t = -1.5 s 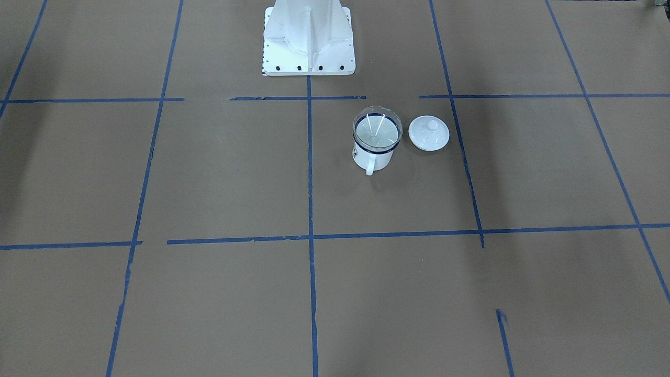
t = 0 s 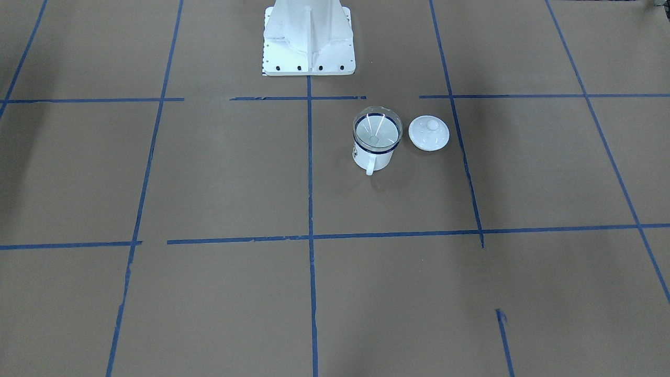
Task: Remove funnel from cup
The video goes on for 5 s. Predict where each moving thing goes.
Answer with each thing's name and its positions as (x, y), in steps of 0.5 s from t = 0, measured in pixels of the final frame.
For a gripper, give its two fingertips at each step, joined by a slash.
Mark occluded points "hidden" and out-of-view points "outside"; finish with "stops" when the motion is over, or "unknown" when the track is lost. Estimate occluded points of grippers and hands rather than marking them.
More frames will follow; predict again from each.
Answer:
robot's left gripper: outside outside outside/(669, 133) (612, 138)/(584, 152) (490, 131)/(466, 154) (414, 122)/(394, 150) (386, 134)/(366, 163) (376, 135)/(357, 159) (368, 142)/(361, 152) (359, 140)/(358, 141) (376, 133)/(375, 134)

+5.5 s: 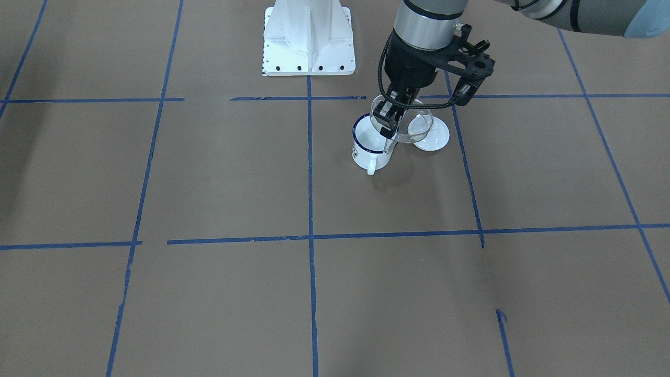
clear funnel: (401, 123) (423, 208) (437, 266) (436, 264) (436, 263) (437, 259) stops
robot's left gripper: (398, 156)/(397, 157) (421, 218)/(421, 219) (442, 272)/(442, 272) (436, 268)/(436, 268) (440, 262)/(440, 262) (440, 260)/(440, 261) (440, 253)/(440, 259) (440, 223)/(436, 230) (450, 181)/(435, 196) (451, 132)/(431, 151) (448, 110)/(427, 129)

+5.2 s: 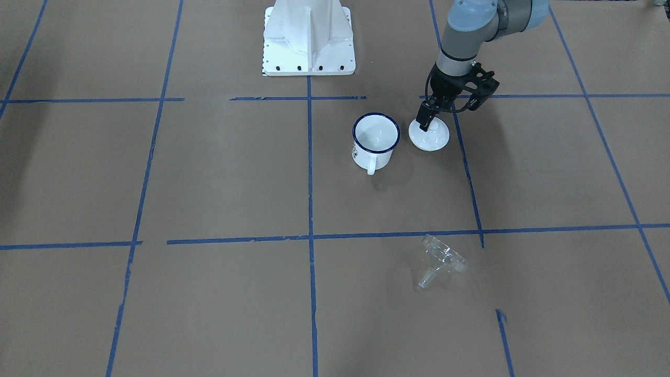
white round lid: (428, 133) (429, 133) (430, 133) (432, 133) (430, 124) (428, 114) (416, 109) (391, 112) (382, 116) (379, 120) (377, 123)
robot's left gripper: (444, 113)/(423, 131) (435, 123)/(416, 140) (439, 123)/(423, 138) (438, 122)/(429, 131) (439, 122)/(431, 129) (439, 108)/(431, 115) (420, 93)/(411, 101) (393, 101)/(384, 109) (384, 106)/(375, 114) stops

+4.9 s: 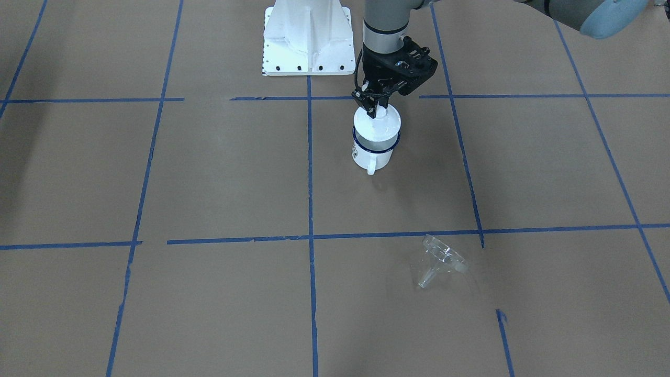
robot's left gripper: (382, 110)/(372, 118) (382, 115)/(371, 122) (381, 116)/(371, 123) (381, 118)/(371, 125) (385, 117)/(370, 127) (396, 112)/(367, 130) (469, 126)/(432, 140) (622, 132)/(578, 140) outside outside outside

